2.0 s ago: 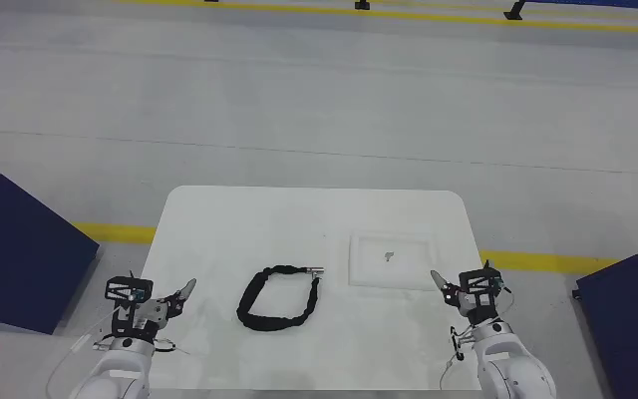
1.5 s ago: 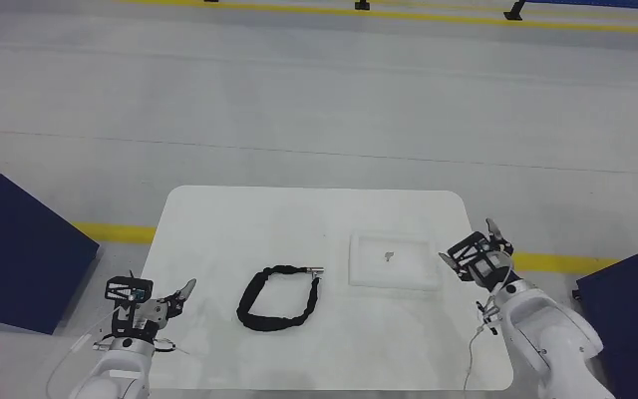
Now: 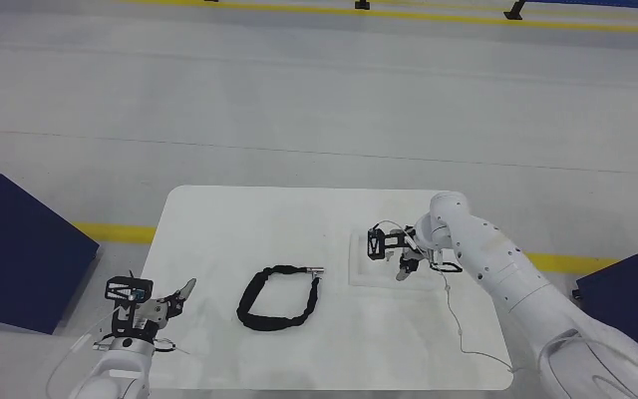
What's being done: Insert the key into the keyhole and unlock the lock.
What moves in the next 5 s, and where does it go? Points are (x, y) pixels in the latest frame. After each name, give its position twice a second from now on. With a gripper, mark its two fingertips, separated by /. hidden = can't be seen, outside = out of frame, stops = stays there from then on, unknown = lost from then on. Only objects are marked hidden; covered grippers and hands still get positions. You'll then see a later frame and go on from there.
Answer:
translucent plastic tray: (393, 261) (393, 261) (393, 261) (392, 261) (391, 258) (390, 256) (389, 258) (391, 260) (403, 252) (401, 260) (398, 260)
robot's right gripper: (398, 282)/(396, 234) (391, 270)/(392, 248) (389, 267)/(391, 248) (386, 266)/(387, 251) (387, 252)/(387, 252) (390, 249)/(391, 249) (386, 259)/(386, 258) (389, 261)/(389, 260) (397, 254)/(397, 253) (399, 264)/(399, 264) (396, 263)/(396, 262)

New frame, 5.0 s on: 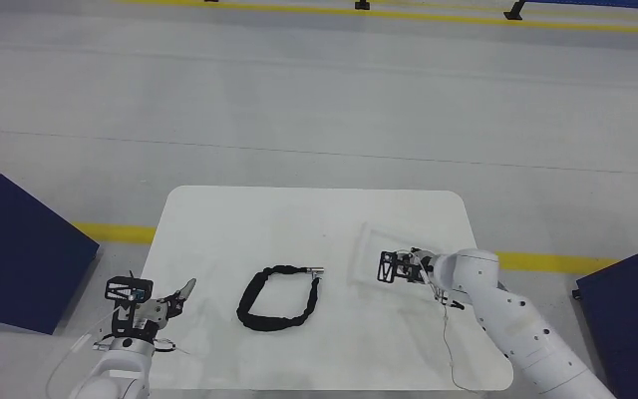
small silver key: (393, 260) (393, 257) (394, 271) (412, 296) stops
robot's left gripper: (131, 273)/(196, 281) (131, 273)/(196, 281) (131, 273)/(196, 281) (131, 273)/(196, 281) (131, 273)/(196, 281) (131, 271)/(196, 280) (213, 215)/(259, 259) (273, 231)/(295, 282) (279, 236)/(300, 286) (274, 232)/(292, 282) (283, 241)/(296, 289)
robot's right gripper: (396, 263)/(396, 262) (398, 256)/(398, 255) (397, 272)/(397, 271) (419, 297)/(419, 296) stops

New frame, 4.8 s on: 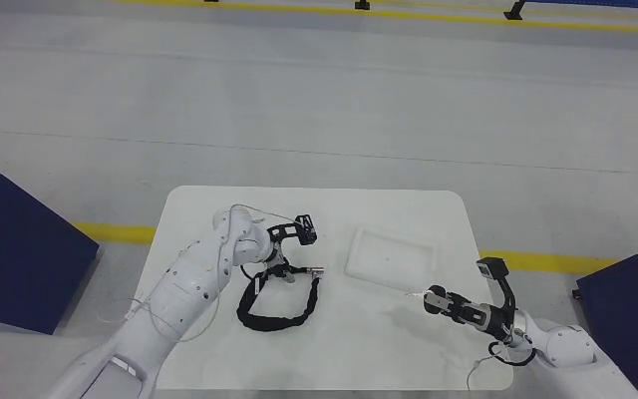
black sleeved chain lock: (279, 298) (279, 298) (279, 298) (279, 298) (279, 298) (280, 290) (282, 277) (284, 263) (283, 248) (276, 261) (271, 263)
robot's left gripper: (279, 235)/(293, 282) (285, 246)/(297, 292) (286, 256)/(291, 279) (286, 264)/(290, 278) (284, 266)/(288, 279) (283, 272)/(284, 275) (284, 252)/(285, 255) (292, 230)/(293, 232) (284, 221)/(284, 223) (287, 222)/(287, 222) (277, 231)/(277, 232)

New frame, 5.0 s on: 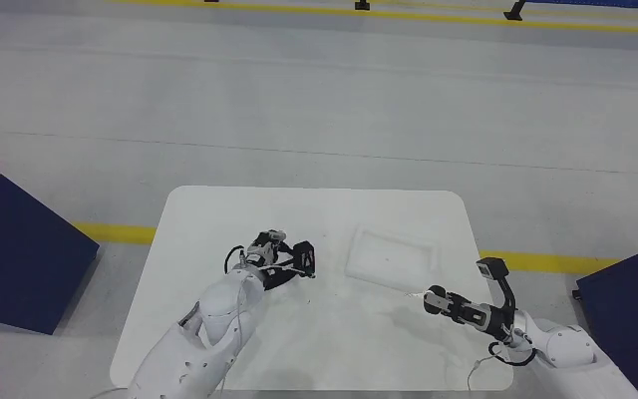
black sleeved chain lock: (271, 263) (269, 274) (268, 284) stops
robot's left gripper: (277, 231)/(277, 232) (268, 248)/(268, 249) (259, 257)/(259, 257) (253, 248)/(260, 267) (253, 242)/(265, 271) (252, 243)/(268, 270) (250, 244)/(266, 269) (246, 243)/(269, 280) (245, 242)/(269, 281) (238, 246)/(265, 281) (238, 256)/(261, 285)

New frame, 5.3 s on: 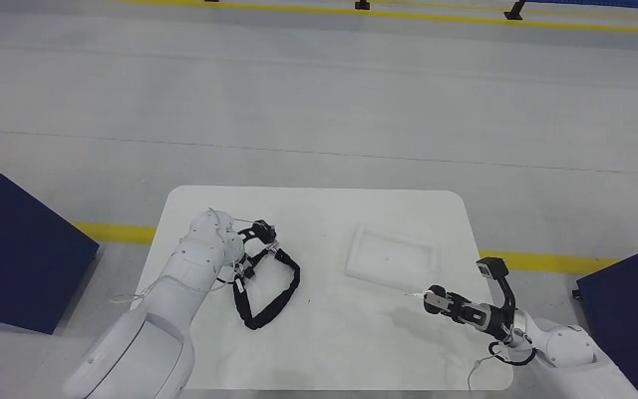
black sleeved chain lock: (266, 285) (264, 278) (262, 269) (261, 257) (260, 247) (257, 247) (258, 248) (273, 252) (282, 262) (287, 267) (311, 283)
robot's left gripper: (244, 265)/(255, 278) (245, 265)/(246, 266) (244, 244)/(244, 245) (244, 223)/(245, 224) (245, 215)/(246, 216) (240, 223)/(241, 224) (247, 222)/(248, 223) (268, 229)/(270, 230) (277, 237)/(279, 238) (284, 243)/(285, 244) (298, 255)/(299, 256)

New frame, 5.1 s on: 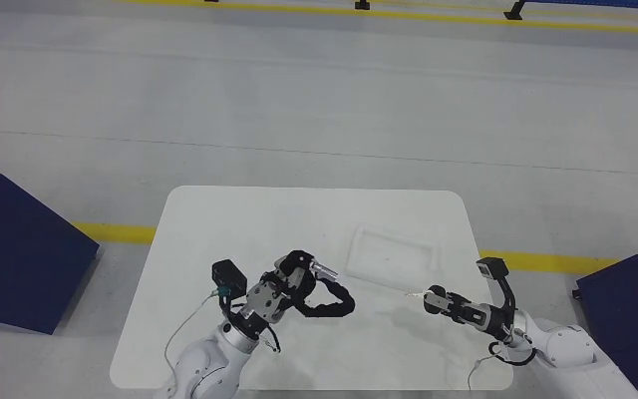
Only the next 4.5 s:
small silver key: (415, 294) (414, 293) (414, 292) (402, 300) (379, 300) (369, 297) (366, 283) (364, 283) (361, 287) (359, 285)
robot's right gripper: (423, 295)/(423, 295) (423, 295)/(423, 295) (422, 295)/(422, 295) (411, 301)/(411, 300) (388, 301)/(388, 301) (377, 298)/(377, 298) (374, 284)/(374, 284) (372, 288)/(371, 288) stops

